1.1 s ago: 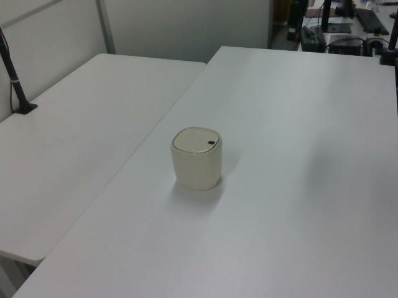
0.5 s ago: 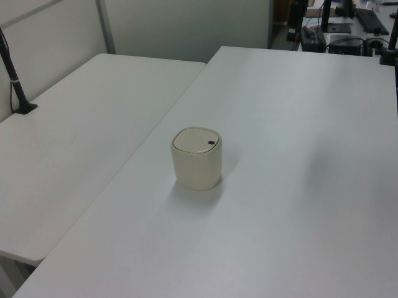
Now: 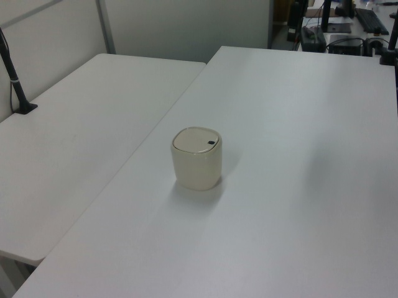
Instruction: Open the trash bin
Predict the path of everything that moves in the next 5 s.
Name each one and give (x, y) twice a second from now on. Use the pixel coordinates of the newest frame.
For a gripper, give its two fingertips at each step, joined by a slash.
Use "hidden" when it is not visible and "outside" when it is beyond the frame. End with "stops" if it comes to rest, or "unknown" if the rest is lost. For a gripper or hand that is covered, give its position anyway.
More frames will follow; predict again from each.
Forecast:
gripper: (297, 31)/(291, 41) (297, 32)/(292, 42) (288, 46)/(284, 56) (254, 72)/(248, 74) (227, 100)/(226, 100) (211, 127)/(210, 127) (207, 142)/(207, 142) (205, 141)/(205, 141) (223, 91)/(223, 91) (275, 50)/(273, 51) (300, 32)/(290, 41)

